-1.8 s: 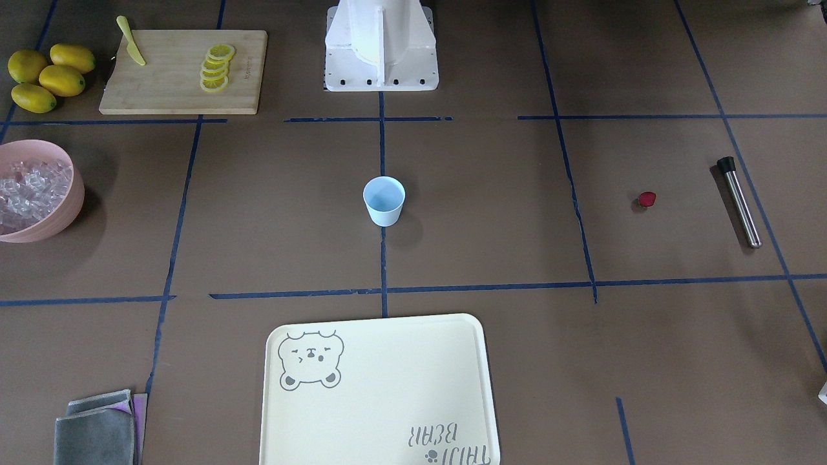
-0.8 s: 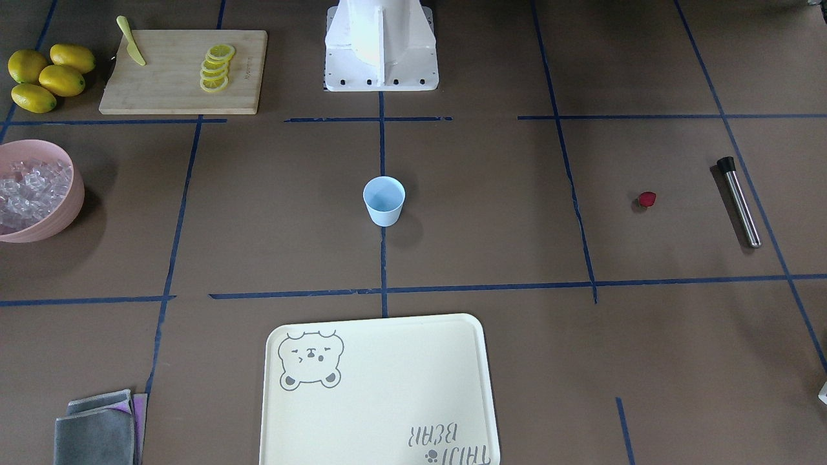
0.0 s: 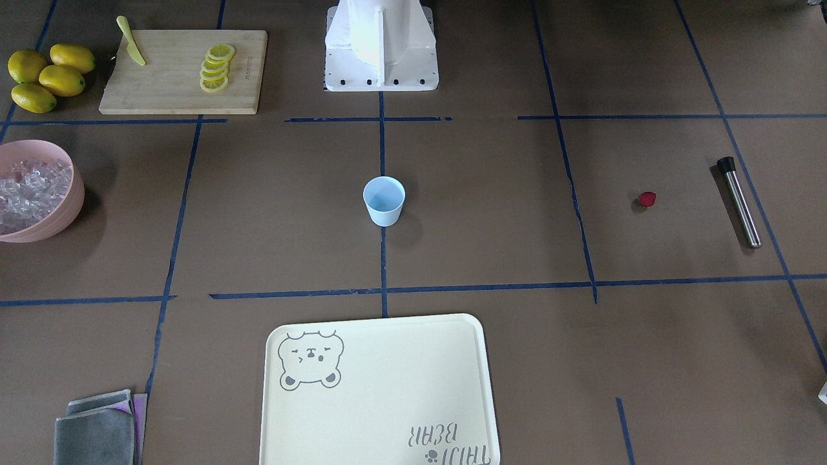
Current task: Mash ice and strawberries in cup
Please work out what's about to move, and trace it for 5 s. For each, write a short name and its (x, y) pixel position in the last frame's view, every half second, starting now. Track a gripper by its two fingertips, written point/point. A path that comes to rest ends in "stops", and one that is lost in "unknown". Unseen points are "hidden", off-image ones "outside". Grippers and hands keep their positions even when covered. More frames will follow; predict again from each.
clear ice cube: (39, 201) (39, 201) (39, 201) (39, 201) (39, 201) (39, 201) (39, 201) (39, 201) (39, 201) (168, 189) (321, 174)
robot's right gripper: outside outside (24, 174)/outside (31, 184)/outside (41, 186)/outside (40, 189)/(1, 200) (40, 191)/(7, 200) (31, 200)/(18, 204) (43, 201)/(30, 204) (195, 181)/(183, 183) (337, 164)/(326, 164)

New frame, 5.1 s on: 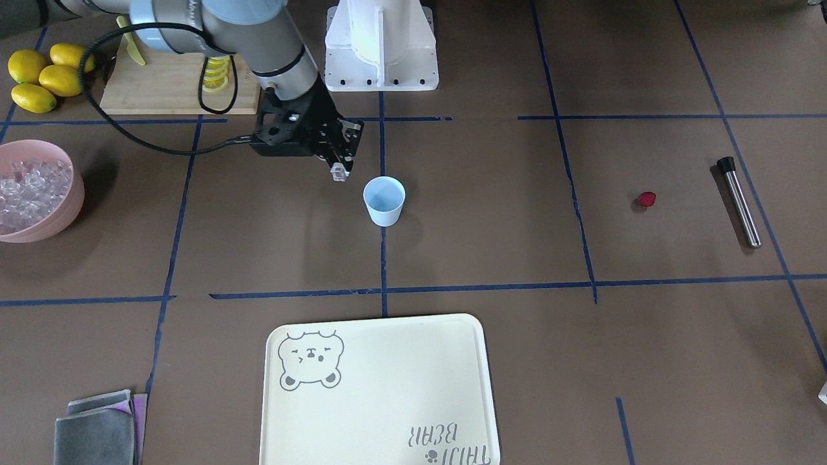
robot's left gripper: outside outside outside outside outside outside outside/(825, 93) stops
robot's right gripper: (348, 165)/(337, 165) (392, 182)/(382, 183) (403, 179)/(365, 180) (284, 173)/(241, 172) (109, 153)/(65, 155) (49, 154)/(3, 148) (38, 176)/(2, 157) (47, 189)/(19, 167) (49, 190)/(23, 168) (47, 189)/(25, 169) (44, 186)/(31, 174)

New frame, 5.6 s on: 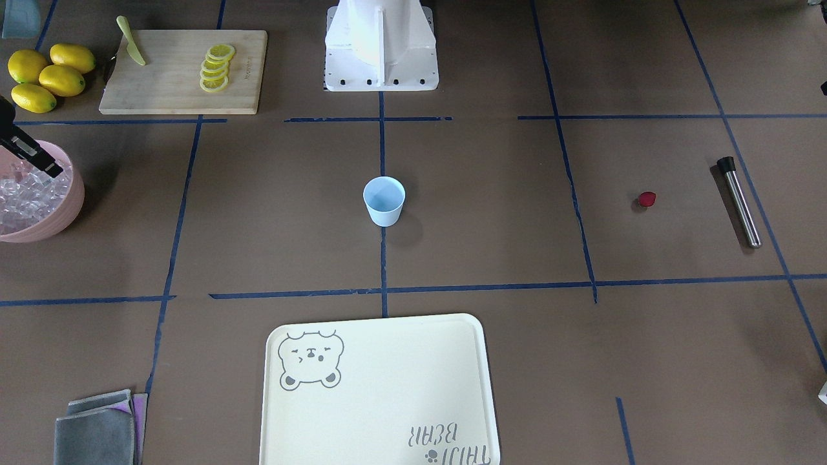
clear ice cube: (54, 174) (168, 158) (260, 151) (303, 163) (346, 175) (380, 186) (383, 194) (386, 202) stops
robot's right gripper: (58, 173)/(50, 167) (135, 161)/(127, 156) (302, 136)/(292, 132) (374, 149)/(364, 147) (391, 171)/(381, 169) (392, 178)/(381, 175) (399, 169)/(365, 161) (282, 174)/(247, 161) (136, 172)/(92, 166) (50, 158)/outside (39, 172)/outside

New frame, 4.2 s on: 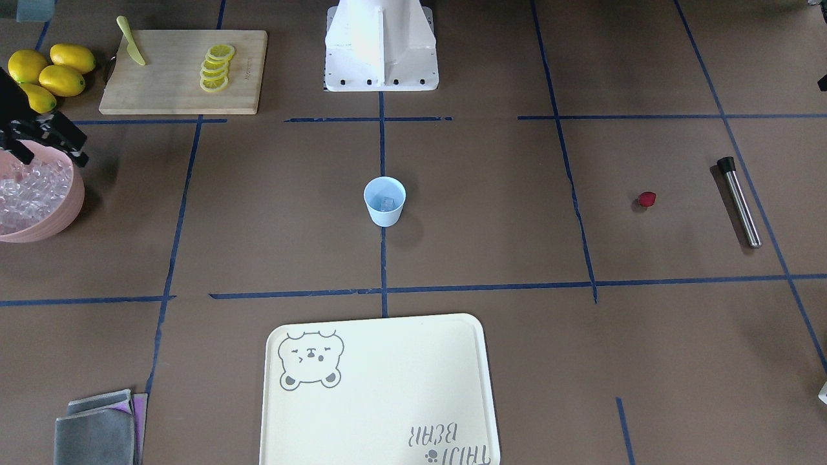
clear ice cube: (19, 187) (19, 187) (19, 187) (19, 187) (19, 187) (19, 187) (35, 184) (75, 177) (135, 169) (249, 169) (301, 176)
robot's right gripper: (83, 163)/(33, 161) (42, 162)/outside (38, 176)/outside (37, 177)/outside (37, 180)/outside (36, 182)/outside (24, 186)/(11, 189) (39, 179)/(26, 182) (146, 168)/(135, 170) (318, 159)/(307, 159) (383, 181)/(372, 180)

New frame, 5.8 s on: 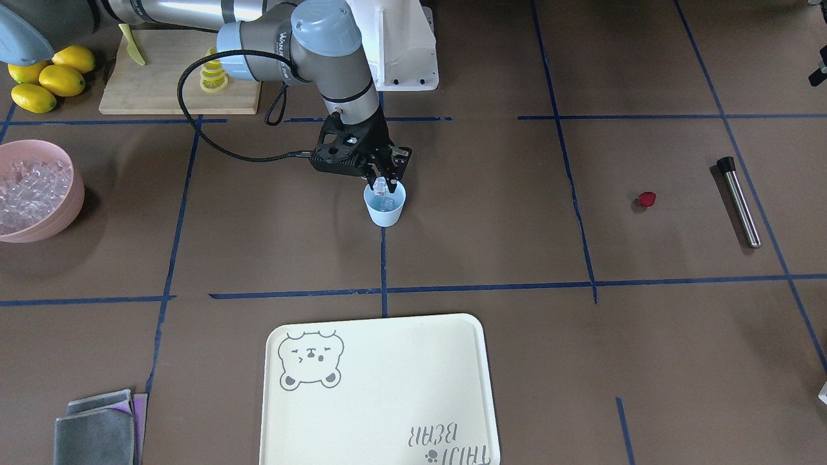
clear ice cube: (380, 187) (381, 194) (383, 201) stops
red strawberry: (646, 199) (646, 199) (646, 199) (646, 199) (646, 199) (646, 199) (646, 199) (646, 199) (646, 199) (588, 190) (520, 180)
robot's left gripper: outside/(812, 83) outside/(807, 85) (792, 113)/(748, 101) (705, 151)/(662, 140) (689, 191)/(645, 185) (670, 198)/(628, 195) (668, 199)/(627, 196) (665, 199)/(628, 197) (662, 200)/(629, 198) (649, 200)/(635, 199) (590, 197)/(576, 195)
robot's right gripper: (392, 187)/(376, 184) (404, 183)/(361, 179) (301, 161)/(256, 155) (187, 156)/(140, 151) (174, 156)/(126, 151) stops

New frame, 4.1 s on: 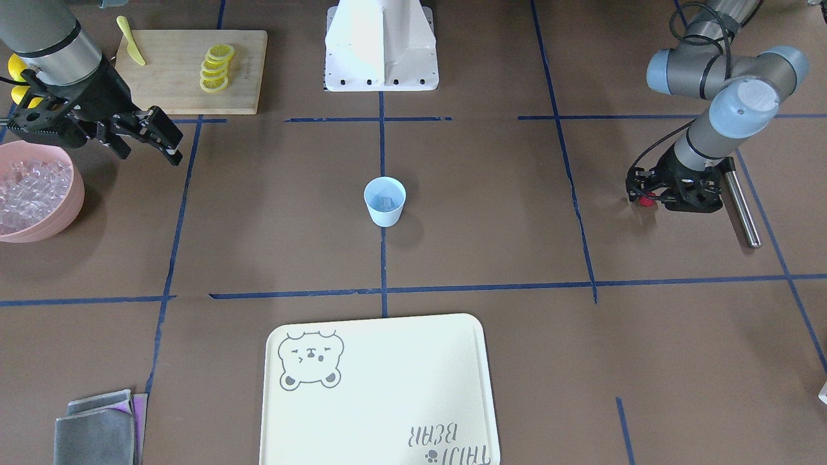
red strawberry: (646, 199) (578, 189) (509, 178) (456, 175) (420, 179) (390, 184) (386, 191) (381, 198) stops
robot's left gripper: (662, 200)/(629, 198) (647, 200)/(633, 199) (566, 194)/(552, 192) (425, 167)/(410, 165) (398, 181)/(383, 180) (402, 184)/(376, 181) (415, 183)/(378, 179) (535, 193)/(499, 185) (716, 215)/(679, 205) (779, 225)/(743, 221) (789, 225)/(754, 227)
robot's right gripper: (177, 161)/(129, 155) (177, 161)/(129, 155) (171, 155)/(123, 150) (160, 155)/(112, 148) (159, 155)/(111, 148) (160, 154)/(112, 148) (159, 154)/(111, 147) (144, 155)/(96, 149) (95, 150)/(43, 146) (66, 144)/(15, 140) (65, 143)/(14, 138)

